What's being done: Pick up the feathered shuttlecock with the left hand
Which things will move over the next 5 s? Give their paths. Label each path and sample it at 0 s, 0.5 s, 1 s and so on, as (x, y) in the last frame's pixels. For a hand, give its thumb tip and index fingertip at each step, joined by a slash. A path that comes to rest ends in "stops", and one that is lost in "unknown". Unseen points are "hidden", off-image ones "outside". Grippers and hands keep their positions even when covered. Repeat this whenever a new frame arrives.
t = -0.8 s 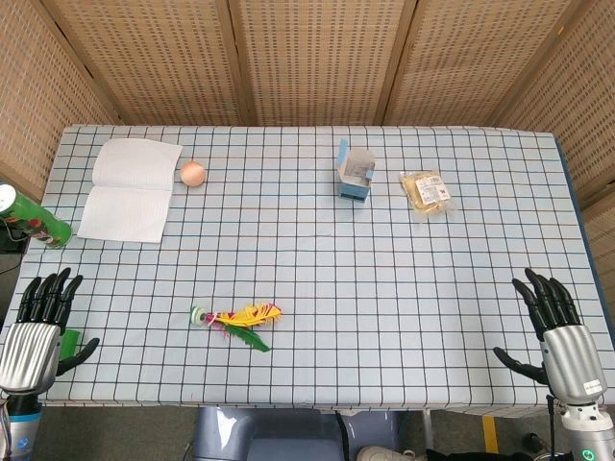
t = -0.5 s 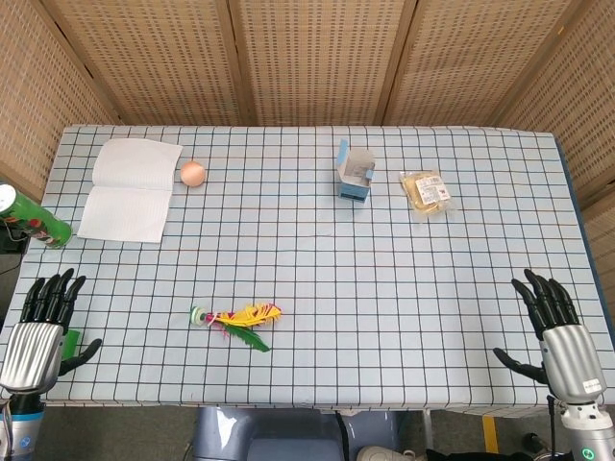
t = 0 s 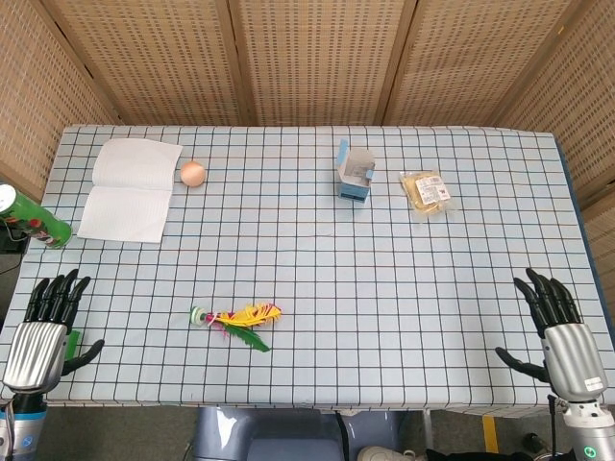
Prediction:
left hand: (103, 341)/(89, 279) (120, 339)/(114, 285) (158, 311)/(159, 287) (205, 317)/(207, 296) (246, 321)/(249, 303) (248, 322)/(250, 305) (251, 323)/(253, 307) (254, 327)/(257, 311) (254, 326)/(257, 313) stops
right hand: (496, 349)/(514, 279) (493, 351)/(510, 280) (494, 351)/(511, 279) (497, 349)/(518, 278) (500, 348)/(524, 276) stops

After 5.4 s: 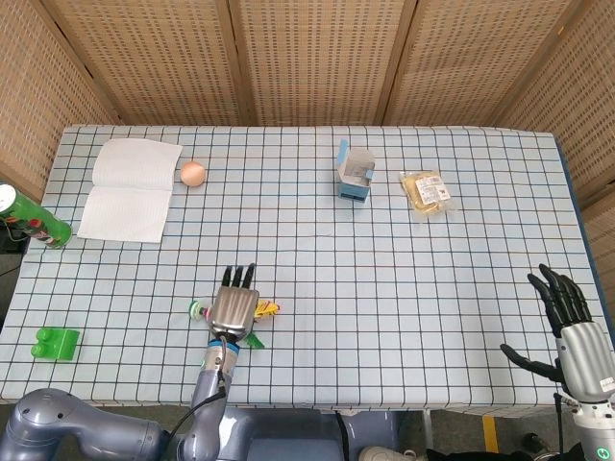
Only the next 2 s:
colorful feathered shuttlecock: (235, 317) (230, 299) (223, 282) (215, 277) (213, 270)
left hand: (250, 321)/(253, 311) (242, 301)/(243, 290) (227, 282)/(227, 269) (213, 278)/(211, 263) (206, 281)/(198, 236)

